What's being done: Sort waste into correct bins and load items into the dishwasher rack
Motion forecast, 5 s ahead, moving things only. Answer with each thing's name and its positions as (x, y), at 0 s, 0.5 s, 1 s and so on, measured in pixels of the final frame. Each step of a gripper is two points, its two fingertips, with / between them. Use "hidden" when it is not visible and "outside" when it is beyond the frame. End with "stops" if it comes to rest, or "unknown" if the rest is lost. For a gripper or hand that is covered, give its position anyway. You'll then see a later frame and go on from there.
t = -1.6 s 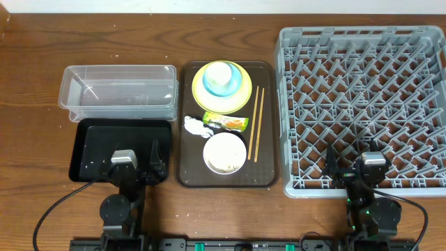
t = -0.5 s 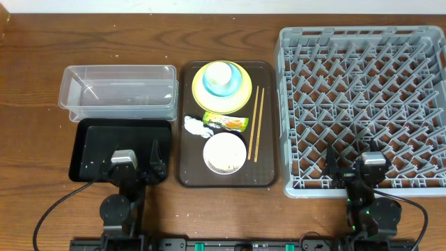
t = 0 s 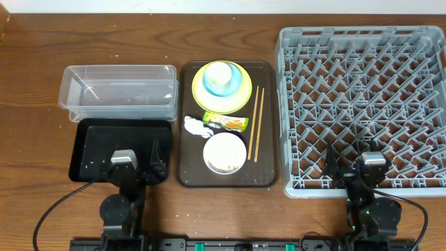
robot's left gripper: (121, 144)/(155, 141) (121, 145)/(155, 141) (118, 137)/(155, 134) (155, 106)/(175, 101) (177, 123)/(178, 123) (175, 113)/(188, 109) (178, 117)/(194, 112) (184, 119)/(201, 114) (183, 124)/(199, 118) stops

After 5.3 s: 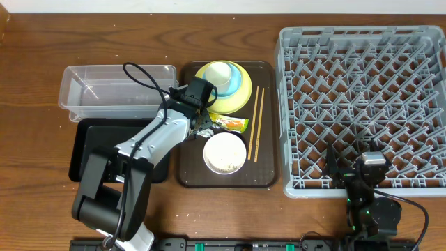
crumpled white napkin: (198, 127) (198, 127) (198, 131) (196, 129) hidden hidden hidden (139, 92) stops
white bowl: (224, 153) (224, 153) (224, 153) (224, 153) (224, 153) (224, 153) (224, 153) (224, 153) (224, 153) (223, 154) (216, 155)
rice and food scraps: (224, 156) (224, 156) (224, 156) (224, 156) (224, 156) (224, 156) (224, 156) (224, 156) (224, 156) (223, 157) (216, 158)
robot's left gripper: (186, 125)/(199, 120) (187, 125)/(198, 120) (189, 124)/(195, 121) (190, 122)/(190, 121) (150, 91)/(151, 91) (129, 88)/(134, 84) (135, 90)/(153, 77) (196, 128)/(216, 122) (203, 151)/(224, 150) (196, 163)/(210, 163) (180, 156)/(193, 156)

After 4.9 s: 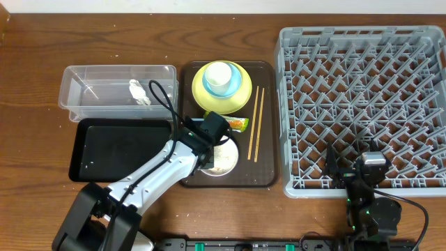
white bowl: (217, 155) (211, 154) (205, 153) (206, 153) (206, 153) (207, 153) (207, 153) (207, 153) (207, 153) (207, 153) (202, 150)
rice and food scraps: (217, 158) (211, 157) (205, 156) hidden hidden hidden hidden hidden hidden hidden hidden
robot's left gripper: (185, 157)/(197, 157) (170, 149)/(184, 149) (193, 152)/(206, 151) (214, 153)/(220, 153) (223, 154)/(230, 154) (218, 152)/(224, 152) (218, 151)/(225, 152) (224, 148)/(232, 148) (222, 153)/(231, 154) (222, 153)/(230, 154) (225, 154)/(226, 154)

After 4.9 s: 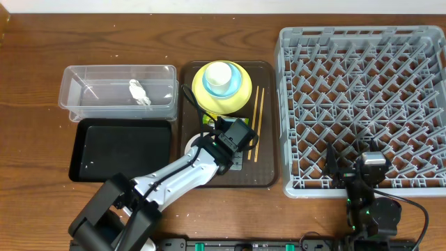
white bowl: (206, 153) (187, 142) (168, 130) (132, 144) (121, 141) (124, 135) (126, 130) (128, 129) (130, 132) (132, 135) (143, 141)
rice and food scraps: hidden hidden (168, 132) (132, 146) (119, 147) (119, 149) (119, 150) stops
robot's left gripper: (224, 155)/(227, 155) (227, 145)/(228, 145) (192, 129)/(193, 129) (146, 129)/(146, 129) (127, 125)/(127, 125) (128, 119)/(128, 119) (123, 117)/(123, 116) (124, 116)/(123, 116) (124, 120)/(124, 119) (127, 124)/(126, 124) (131, 129)/(131, 128)

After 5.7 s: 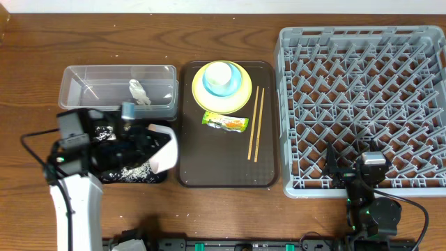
white bowl: (161, 149) (188, 157) (205, 164) (215, 167) (219, 166) stops
robot's left gripper: (170, 138)/(170, 138) (209, 155)/(210, 155) (231, 164)/(231, 164) (226, 166)/(236, 165) (217, 131)/(230, 131) (206, 119)/(219, 120) (197, 119)/(214, 120) (199, 123)/(216, 124) (204, 127)/(208, 127) (195, 127)/(200, 127) (192, 119)/(208, 122)

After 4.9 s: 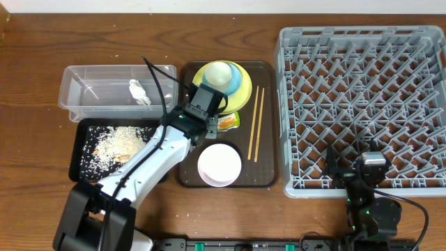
green and orange snack wrapper: (218, 124) (218, 124) (219, 125) (219, 125) (221, 127) (224, 130) (225, 133) (225, 134) (224, 132) (195, 119) (152, 100)
robot's left gripper: (191, 119)/(207, 121) (207, 124)/(220, 132) (211, 131)/(221, 138) (214, 130)/(219, 134) (219, 118)/(220, 118) (219, 111)/(233, 120) (222, 125)/(240, 138) (220, 127)/(236, 139) (226, 130)/(230, 134) (222, 105)/(226, 108) (147, 79)/(152, 77)

